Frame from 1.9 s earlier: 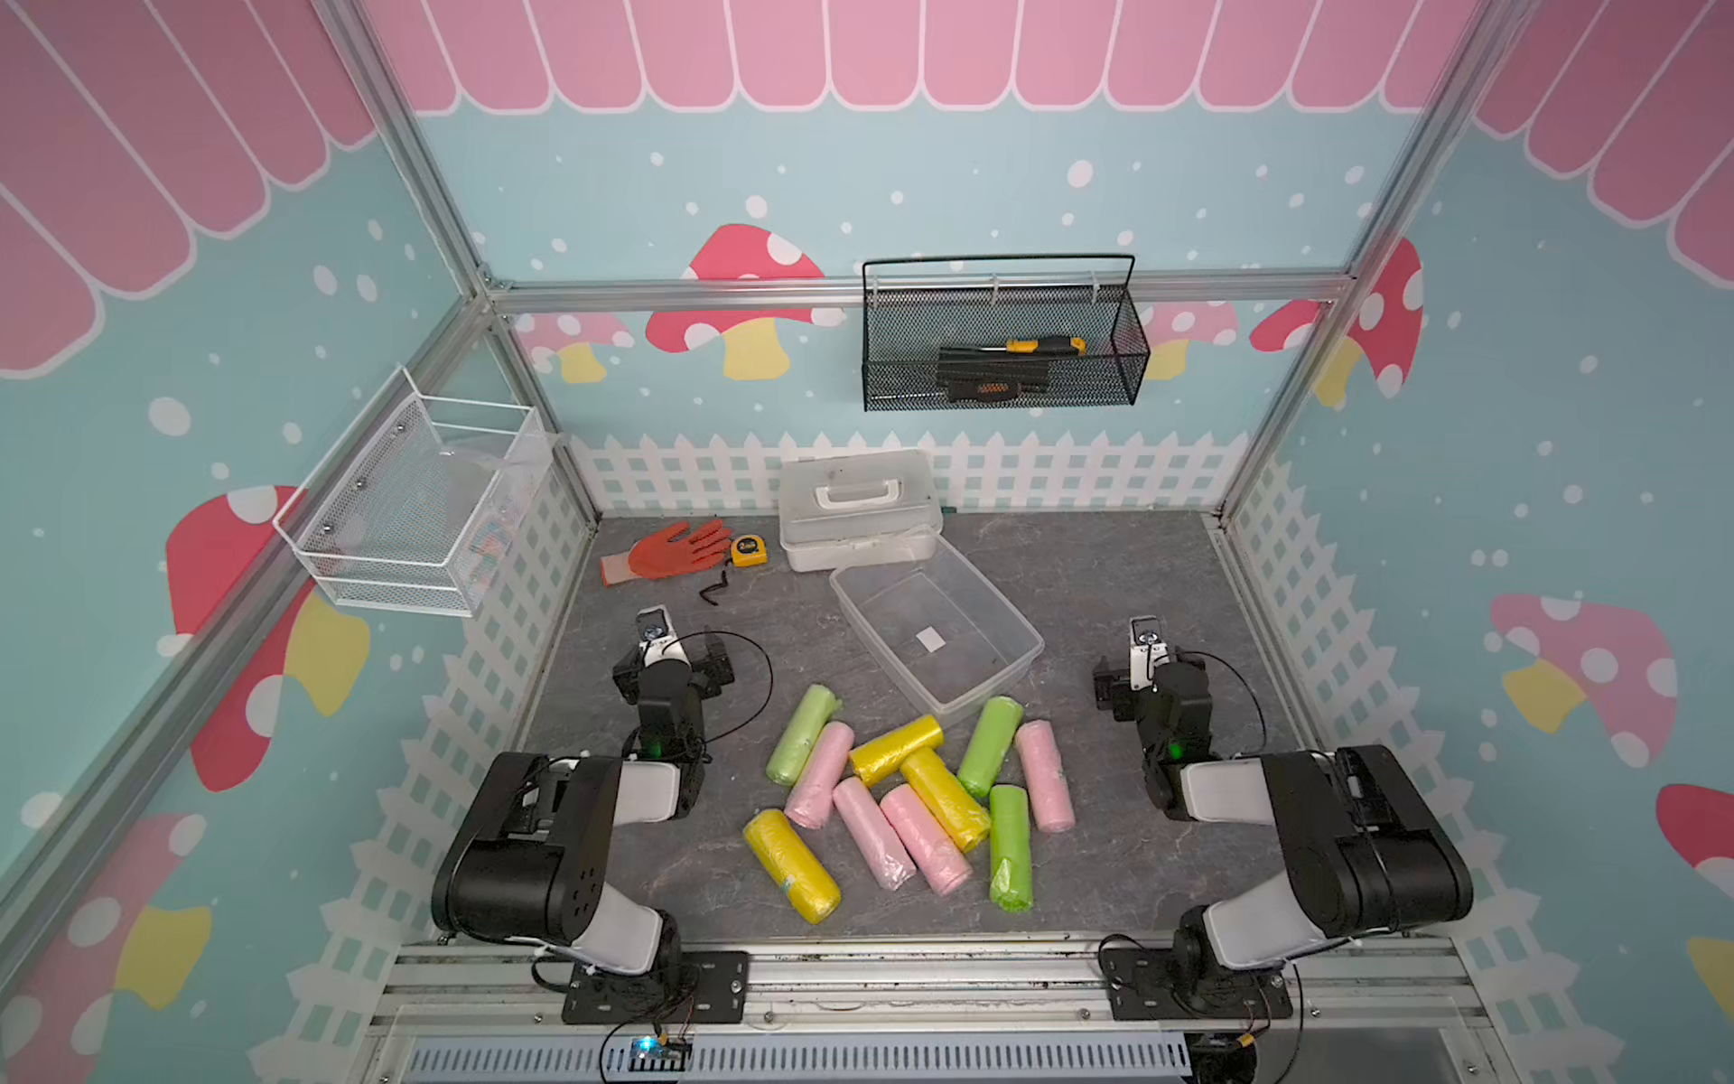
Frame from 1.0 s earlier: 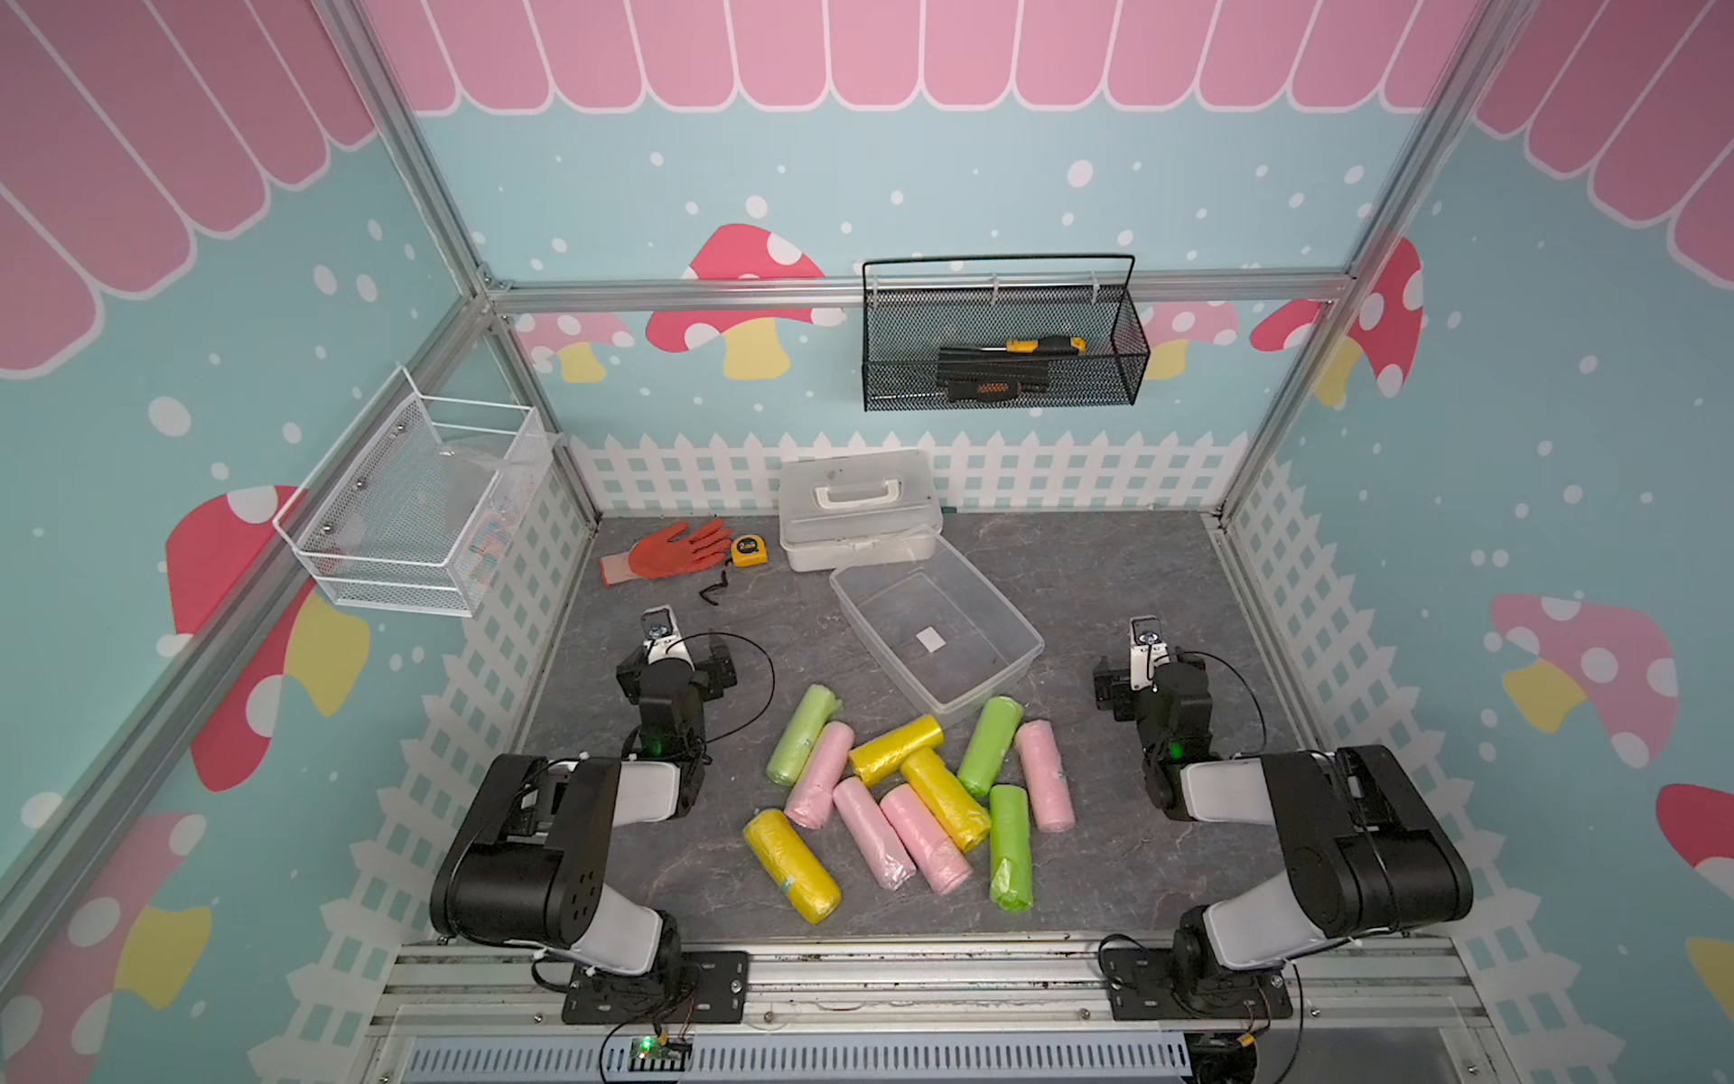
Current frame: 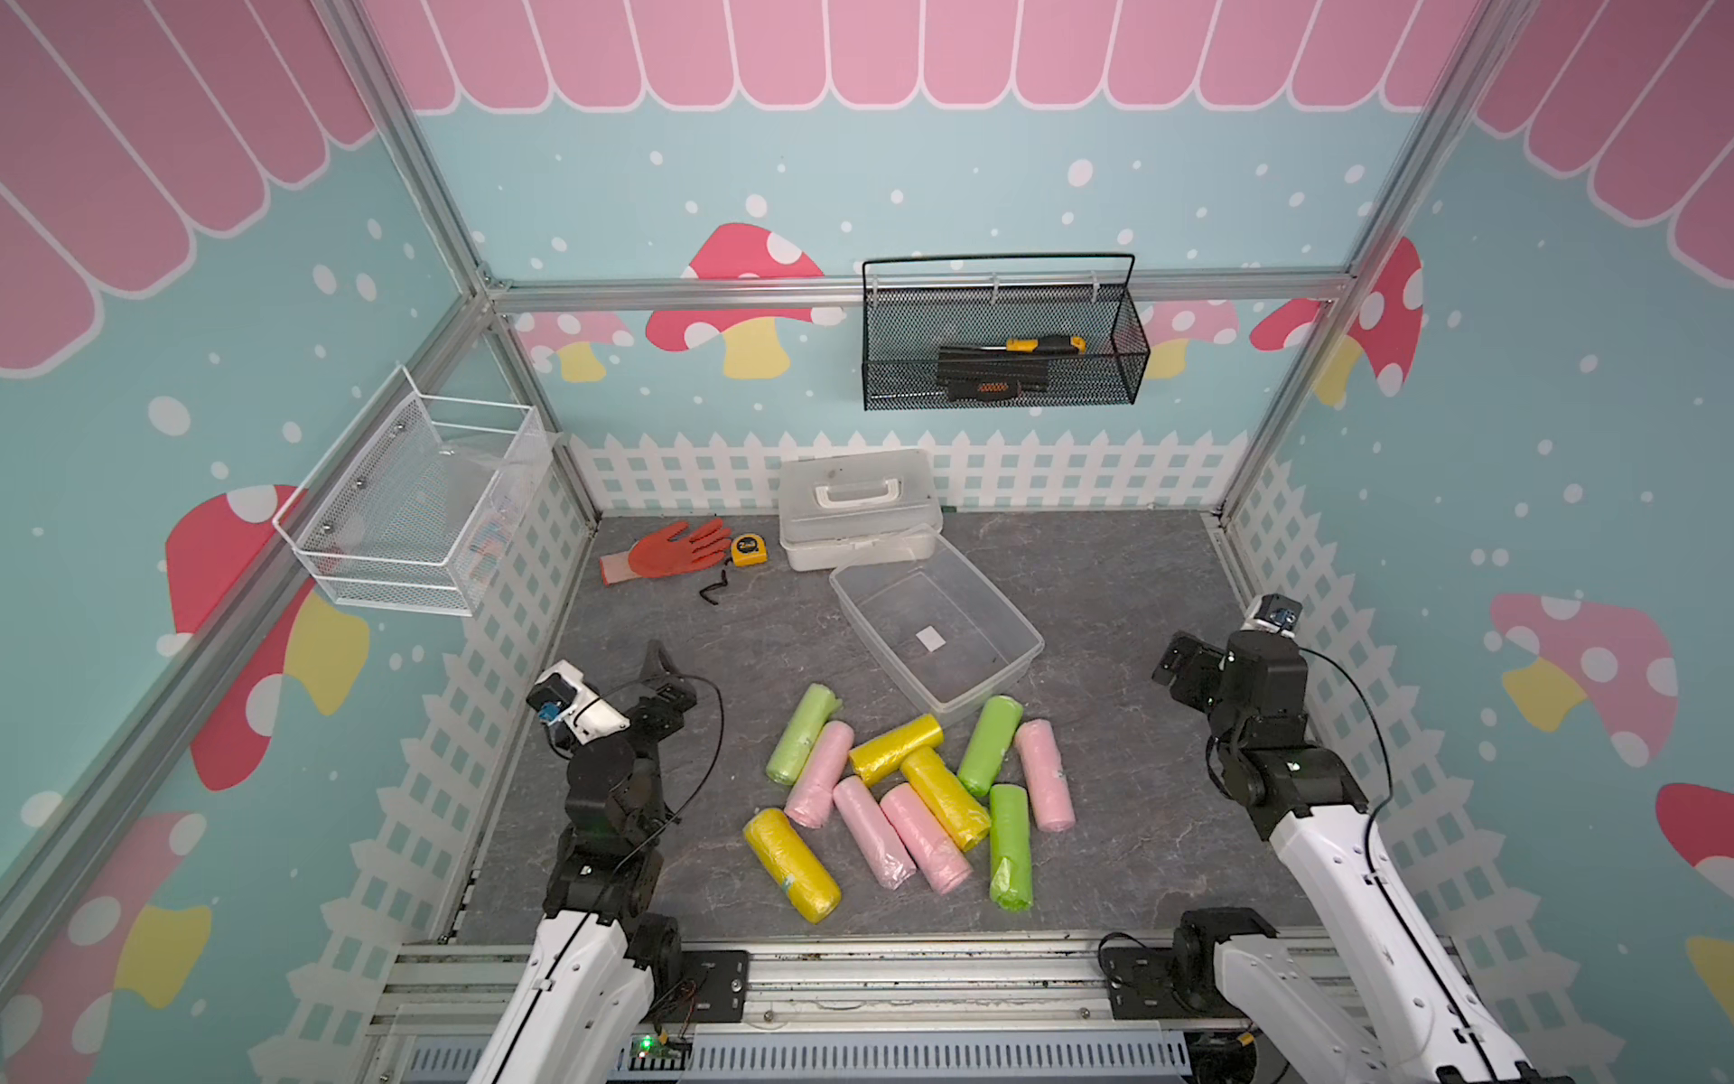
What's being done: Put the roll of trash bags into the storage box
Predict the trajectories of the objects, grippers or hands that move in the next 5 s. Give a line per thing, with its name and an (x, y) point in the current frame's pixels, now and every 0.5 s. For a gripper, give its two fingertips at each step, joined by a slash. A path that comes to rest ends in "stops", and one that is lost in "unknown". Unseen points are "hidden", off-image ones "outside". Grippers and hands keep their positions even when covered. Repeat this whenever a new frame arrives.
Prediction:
clear plastic storage box: (935, 629) (935, 629) (935, 629) (935, 629) (924, 631) (910, 631) (908, 631) (898, 651) stops
light green trash bag roll: (802, 734) (802, 734) (802, 734) (802, 734) (802, 734) (802, 734) (802, 734) (787, 762) (759, 789) stops
robot's left gripper: (596, 681)/(659, 643) (648, 675)/(700, 630) (681, 673)/(735, 631) (688, 672)/(742, 631) (690, 672)/(744, 632) (692, 671)/(746, 631) (700, 672)/(753, 633) (707, 672)/(761, 634) (715, 672)/(770, 635) (715, 672)/(770, 635) (694, 690)/(750, 655)
robot's right gripper: (1177, 638)/(1251, 670) (1092, 647)/(1151, 675) (1009, 668)/(1069, 678) (970, 681)/(1024, 687) (973, 682)/(1007, 685) (987, 653)/(1000, 653) (981, 665)/(1015, 663) (991, 664)/(1000, 663) (1002, 647)/(1008, 646) (1005, 649)/(1034, 644) (1052, 736)/(1095, 734)

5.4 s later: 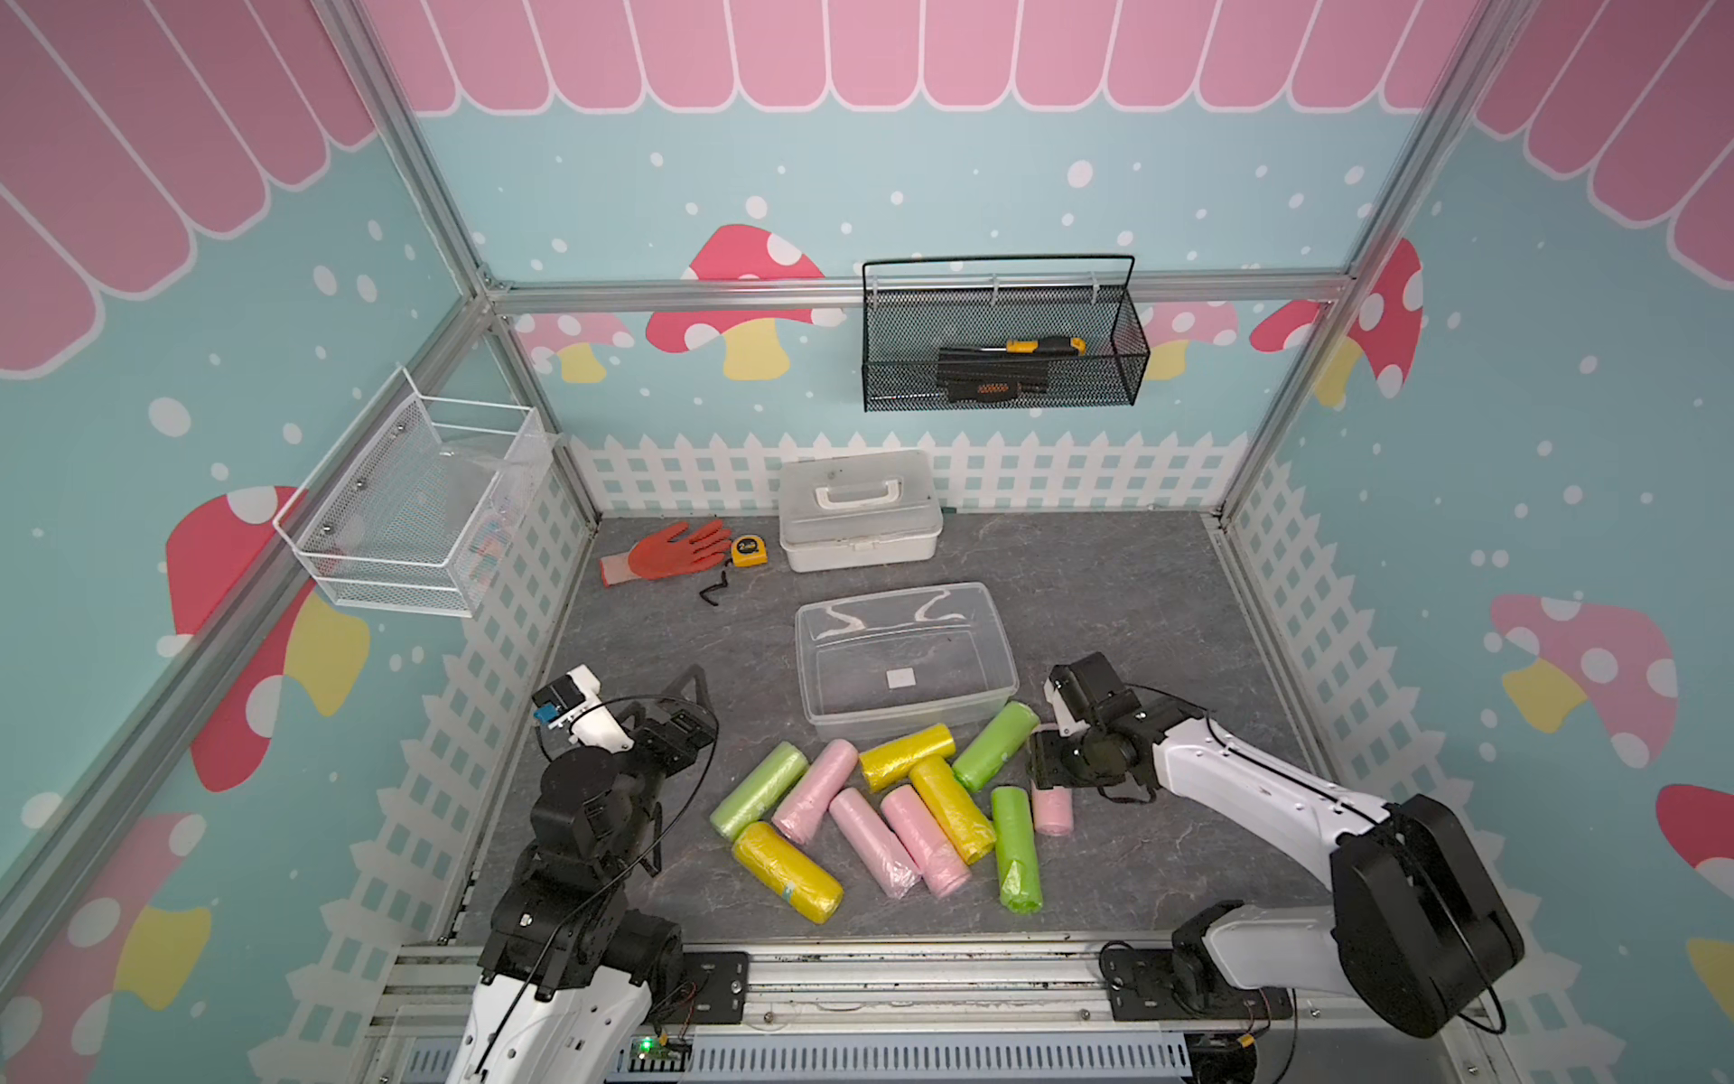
pink trash bag roll: (1051, 778) (1049, 771) (1066, 751) (1061, 695) (1020, 621) (980, 602) (967, 627) (965, 640) (976, 647) (987, 648) (994, 648)
robot's left gripper: (643, 703)/(699, 670) (663, 709)/(721, 673) (668, 706)/(726, 670) (687, 699)/(745, 665) (699, 702)/(757, 667) stops
robot's right gripper: (1029, 768)/(1068, 766) (1032, 769)/(1066, 768) (1050, 751)/(1072, 750) (1081, 726)/(1103, 727) (1007, 603)/(1028, 603) (959, 600)/(978, 597) (954, 617)/(972, 613) (952, 631)/(970, 626) (968, 642)/(987, 637) (981, 648)/(1017, 642) (987, 619)/(1021, 615)

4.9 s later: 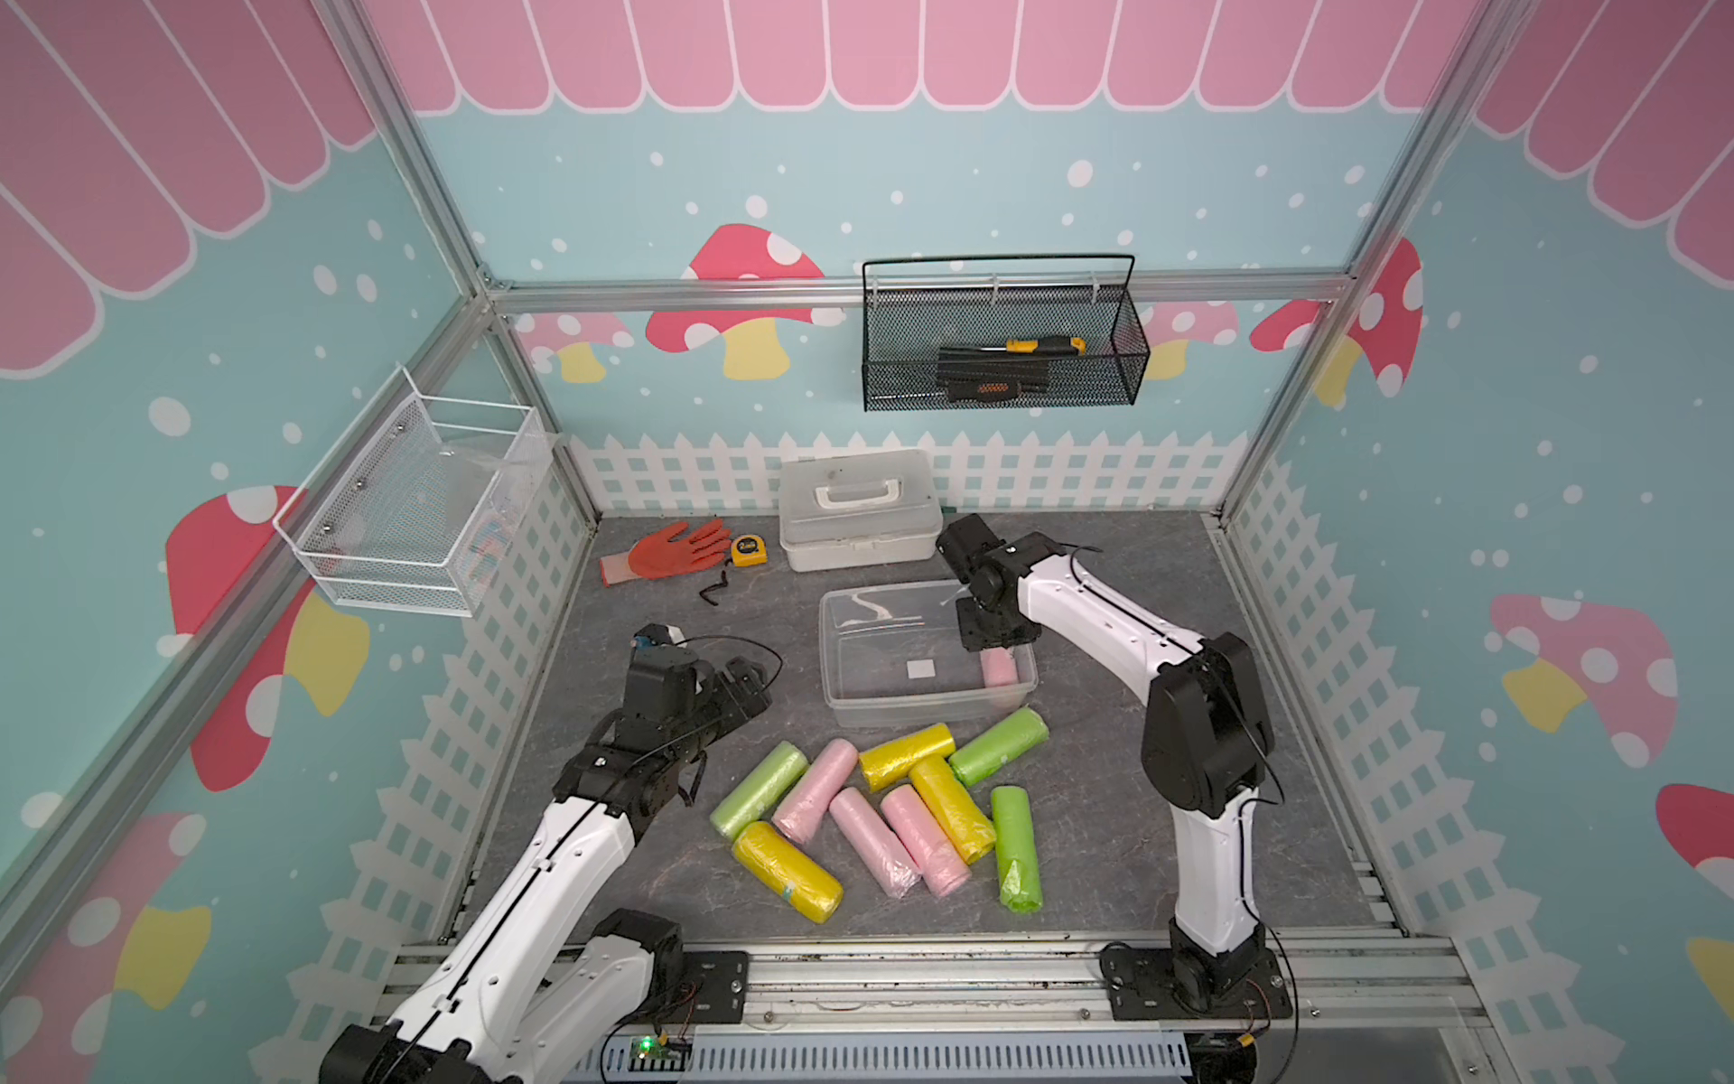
light green trash bag roll: (759, 789) (759, 789) (759, 789) (759, 789) (759, 789) hidden hidden (756, 753) (779, 709) (834, 640) (867, 625)
robot's left gripper: (705, 706)/(763, 671) (706, 708)/(764, 673) (707, 709)/(766, 676) (729, 739)/(800, 719) (701, 808)/(771, 786) (711, 812)/(781, 795) (732, 801)/(774, 792) (734, 777)/(756, 771) (757, 705)/(779, 697) (833, 630)/(855, 623) (864, 624)/(884, 620)
robot's right gripper: (981, 637)/(1013, 632) (1028, 649)/(1075, 645) (1079, 697)/(1139, 695) (1079, 685)/(1145, 681) stops

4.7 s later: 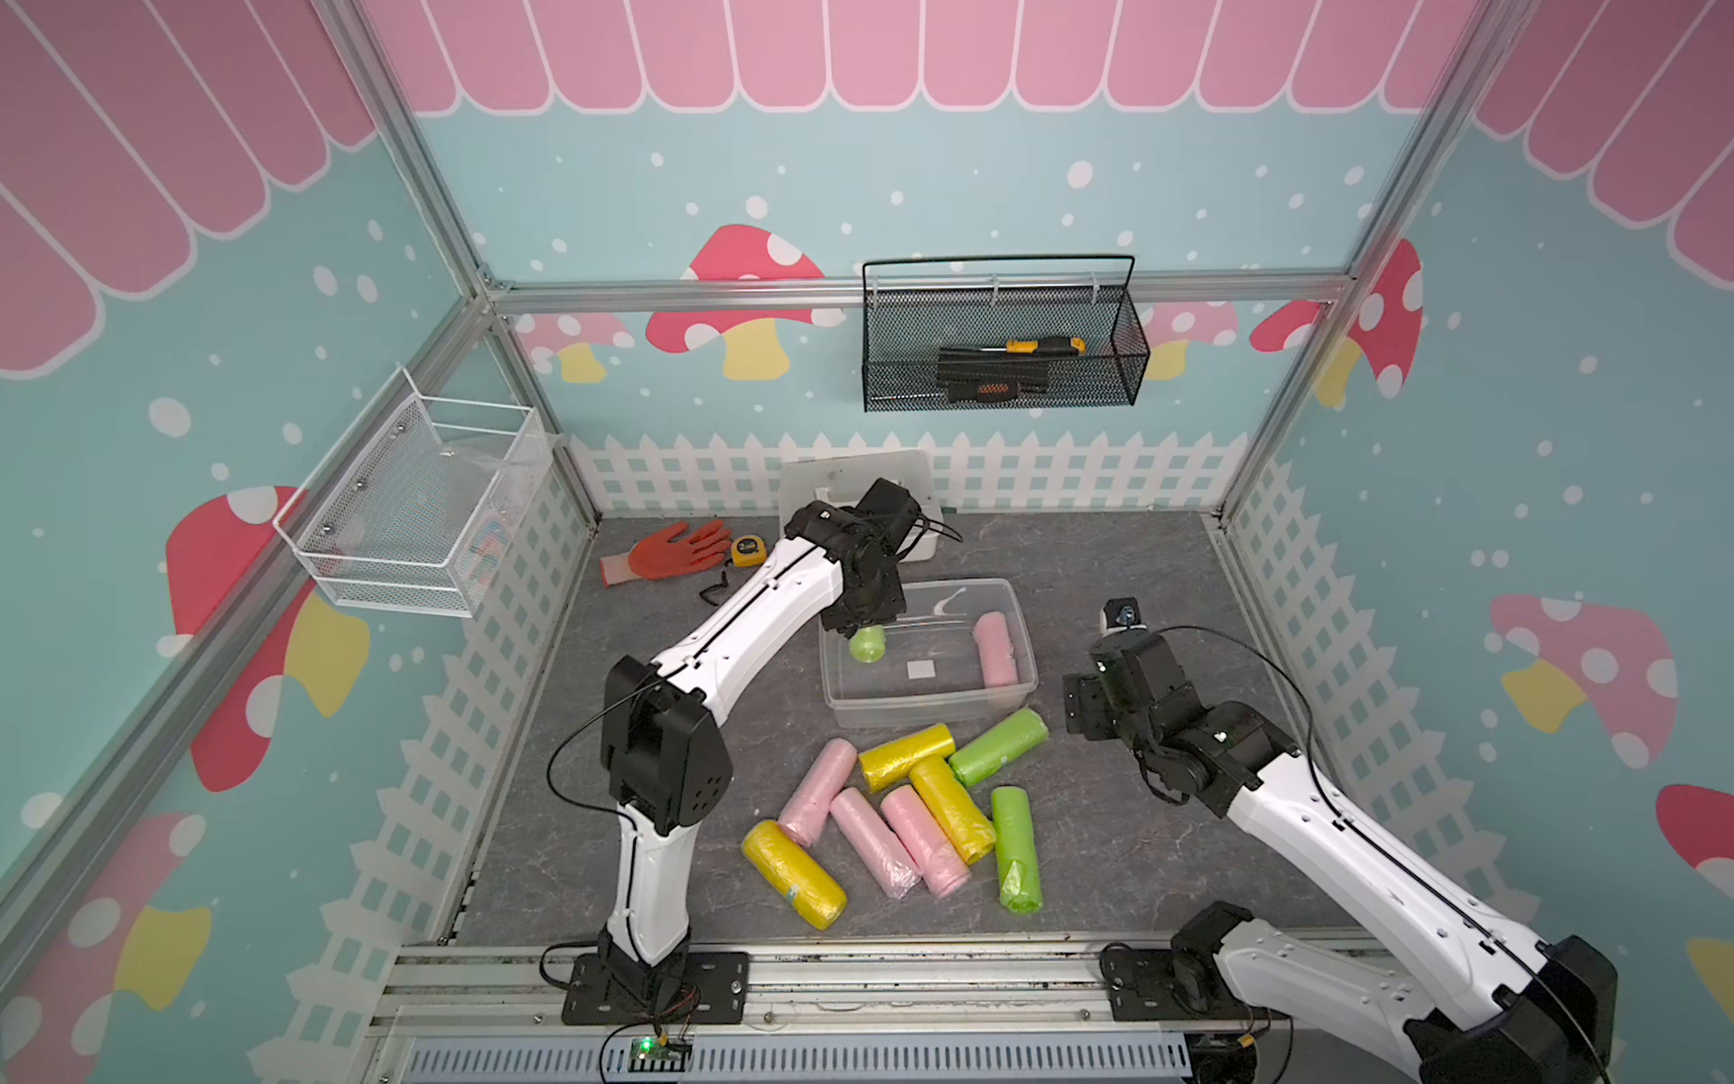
light green trash bag roll: (864, 615) (870, 634) (853, 645) (843, 650) stops
robot's left gripper: (855, 619)/(877, 614) (862, 637)/(882, 633) (845, 645)/(865, 641) (833, 658)/(855, 655) (821, 654)/(866, 650) (778, 633)/(842, 621) (632, 709)/(720, 699) (632, 709)/(721, 705) (666, 719)/(751, 718) (618, 727)/(705, 722) (614, 725)/(702, 719)
robot's right gripper: (1073, 685)/(1143, 678) (1069, 682)/(1137, 676) (1067, 683)/(1135, 677) (1067, 684)/(1134, 678) (1067, 684)/(1135, 677) (1074, 679)/(1144, 674) (1076, 683)/(1144, 677) (1071, 726)/(1134, 717) (1043, 814)/(1097, 804) (1011, 847)/(1063, 832) (996, 859)/(1036, 844)

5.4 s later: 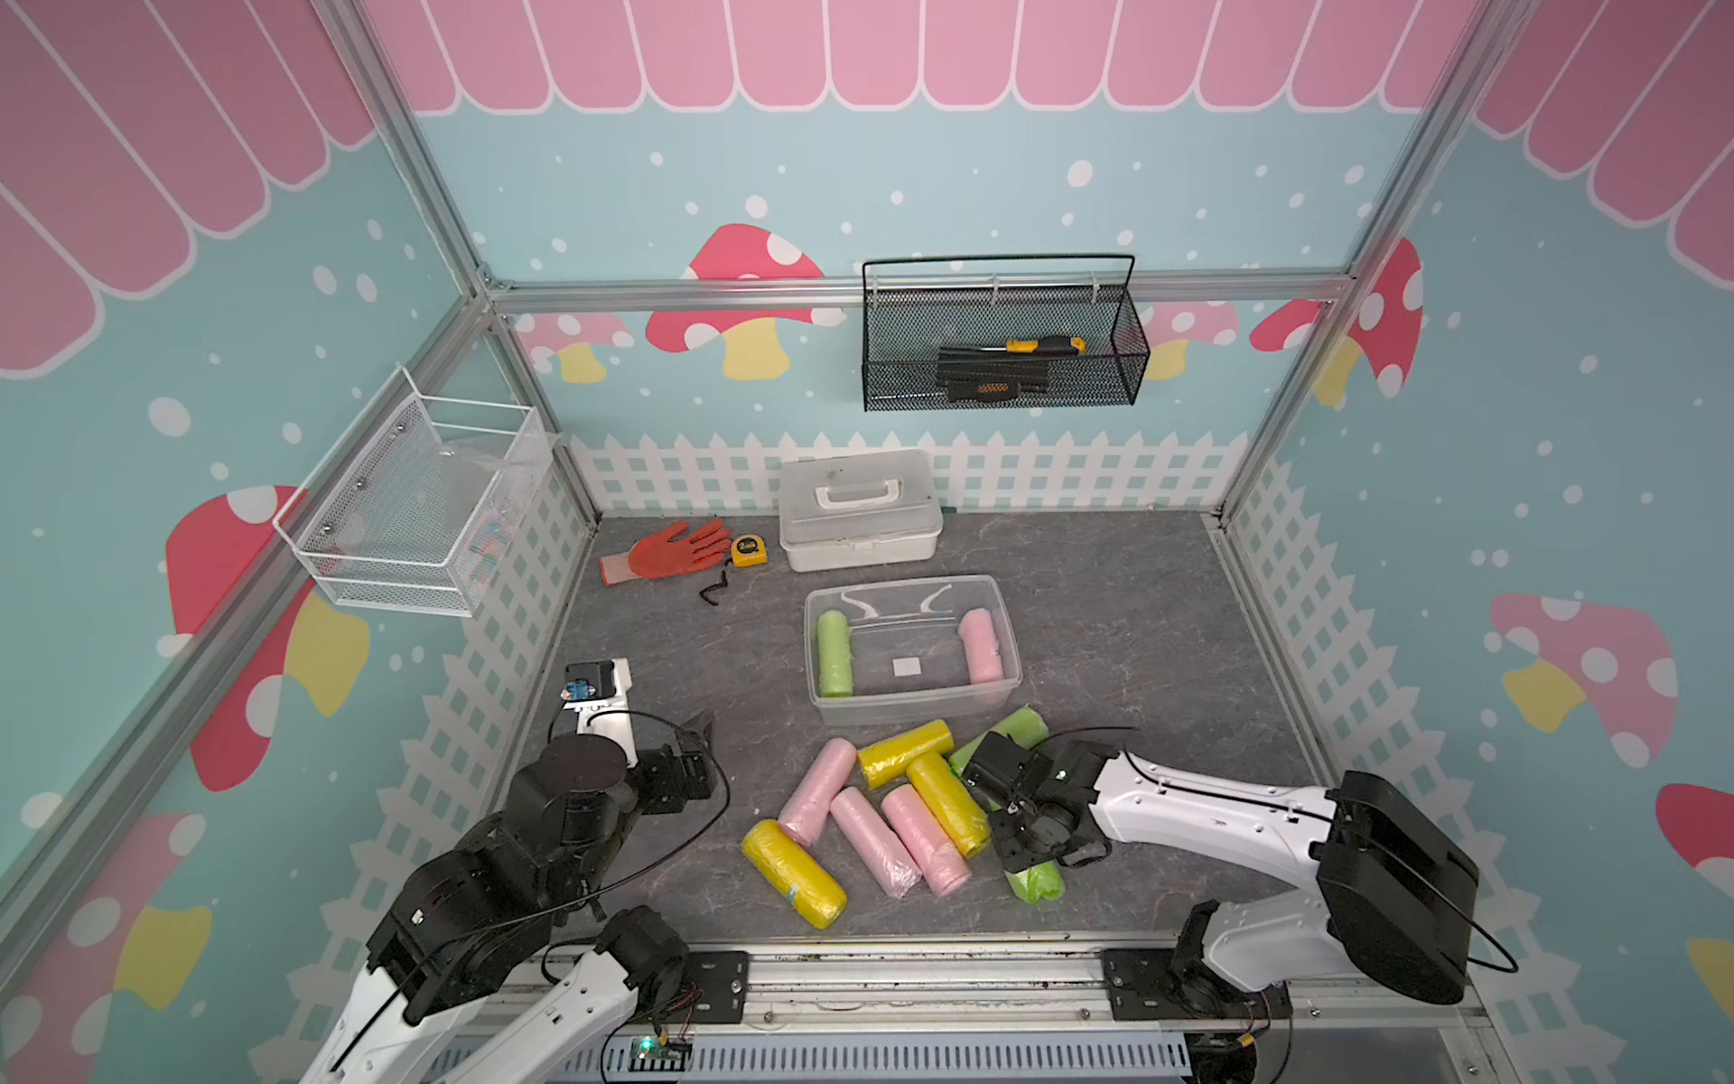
green trash bag roll: (1021, 843) (1018, 778) (970, 673) (943, 630) (940, 639) (943, 648) (952, 649) stops
robot's left gripper: (623, 722)/(711, 716) (649, 719)/(734, 720) (639, 722)/(724, 722) (655, 718)/(741, 720) (657, 718)/(743, 719) (658, 718)/(743, 720) (653, 724)/(738, 722) (655, 723)/(740, 722) (630, 722)/(713, 704) (637, 721)/(720, 706) (644, 725)/(729, 725)
robot's right gripper: (1007, 851)/(1035, 841) (1014, 803)/(1040, 794) (953, 651)/(980, 641) (926, 632)/(949, 625) (929, 636)/(951, 629) (931, 663)/(952, 657) (944, 667)/(967, 660) (936, 661)/(977, 650) (965, 615)/(1016, 605) (1064, 695)/(1133, 682) (1082, 776)/(1151, 764)

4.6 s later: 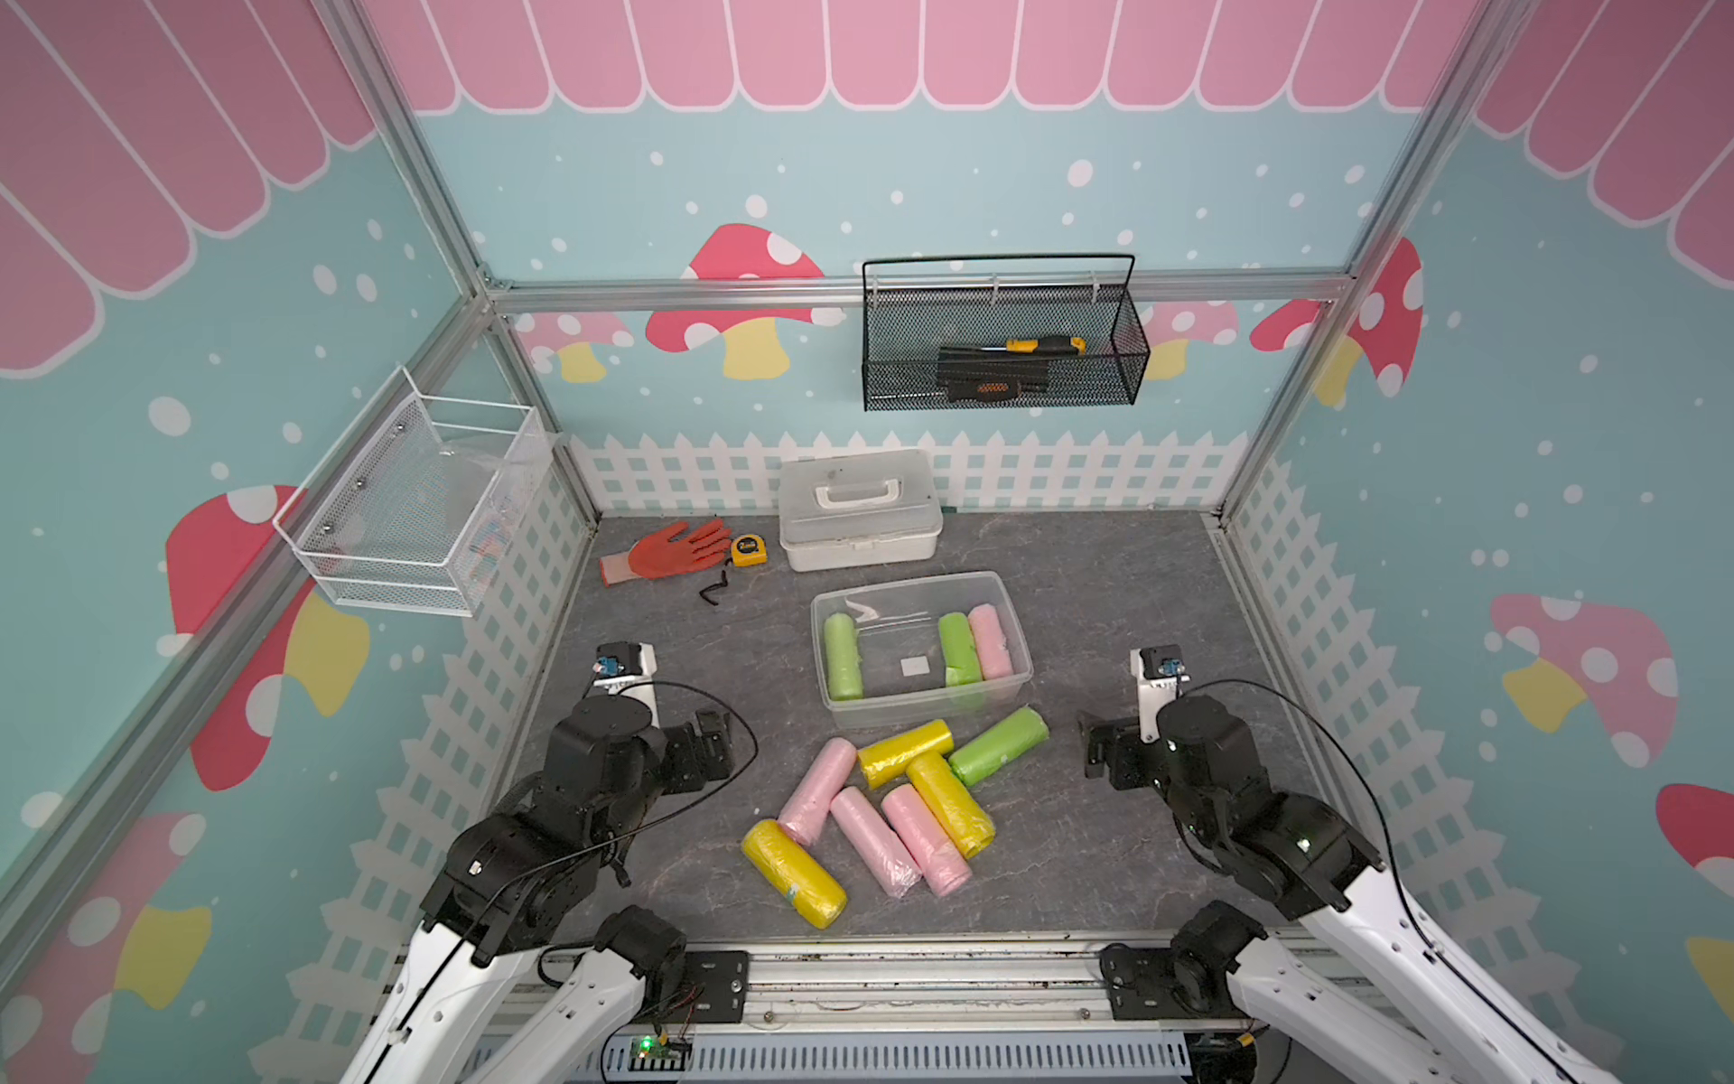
yellow trash bag roll: (794, 875) (794, 875) (794, 875) (794, 875) (794, 875) (794, 875) (794, 875) (794, 875) (792, 880) (793, 838) (820, 718)
robot's left gripper: (645, 721)/(728, 710) (643, 725)/(728, 727) (662, 715)/(745, 710) (711, 748)/(784, 721) (711, 815)/(778, 772) (728, 854)/(795, 809) (738, 875)/(802, 833) (750, 880)/(805, 846) (771, 866)/(798, 849) (774, 834)/(789, 823) (796, 698)/(813, 689)
robot's right gripper: (1078, 714)/(1154, 704) (1071, 778)/(1138, 763) (1058, 767)/(1121, 745) (1056, 768)/(1119, 746) (1027, 792)/(1079, 753) (1008, 811)/(1045, 755) stops

